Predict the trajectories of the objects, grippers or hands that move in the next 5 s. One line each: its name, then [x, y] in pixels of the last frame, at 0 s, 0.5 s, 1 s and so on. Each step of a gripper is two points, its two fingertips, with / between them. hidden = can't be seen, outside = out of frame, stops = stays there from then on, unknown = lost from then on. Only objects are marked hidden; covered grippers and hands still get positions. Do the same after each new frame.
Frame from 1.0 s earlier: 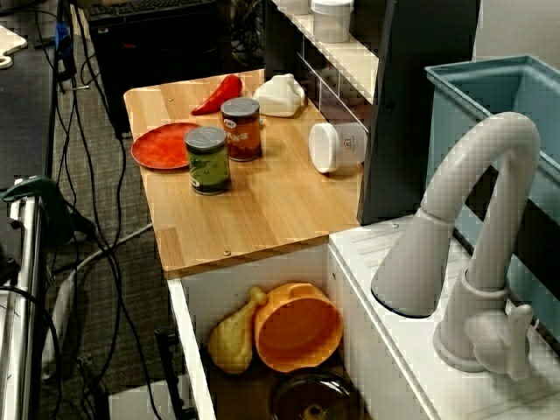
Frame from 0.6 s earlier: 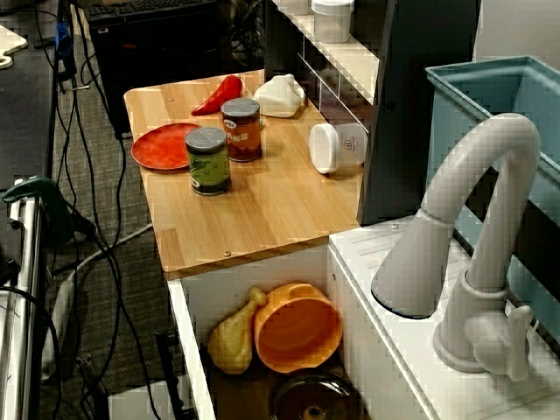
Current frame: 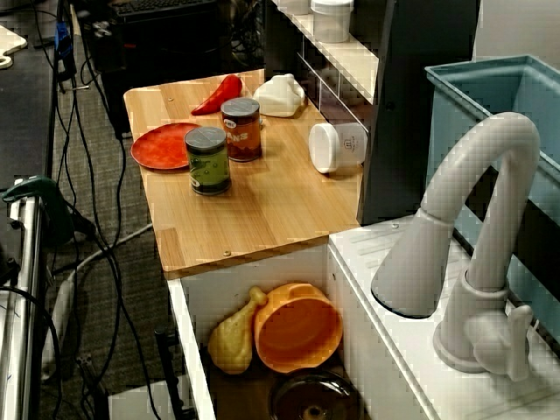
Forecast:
green can: [208, 160] [208, 160] [208, 160] [208, 160] [208, 160] [208, 160] [208, 160] [211, 161] [213, 160] [216, 159] [223, 157]
black robot gripper: [112, 70]/[98, 58] [152, 90]/[137, 78] [175, 118]/[160, 104] [195, 135]/[179, 121] [205, 143]/[187, 127] [206, 145]/[188, 129] [207, 150]/[190, 133] [210, 150]/[192, 135] [213, 150]/[195, 135] [216, 150]/[197, 135] [223, 148]/[204, 133]

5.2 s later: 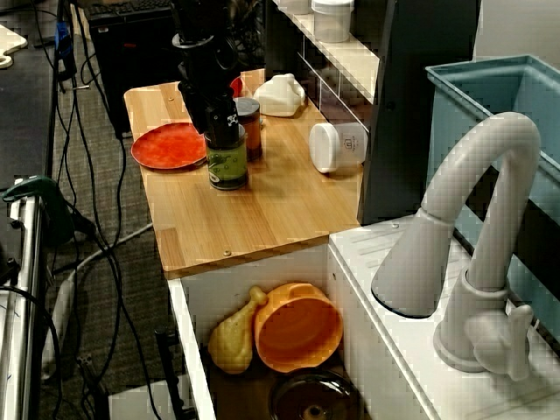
green can: [226, 156] [224, 157] [220, 161] [219, 163] [219, 163] [219, 163] [219, 163] [219, 163] [220, 163] [233, 173] [241, 178]
black robot gripper: [227, 147]/[207, 132] [222, 147]/[203, 134] [212, 133]/[193, 122] [204, 119]/[185, 110] [199, 114]/[180, 104] [193, 112]/[176, 100] [189, 116]/[172, 102] [195, 135]/[179, 120] [204, 150]/[187, 134] [215, 155]/[197, 139] [221, 157]/[202, 142]

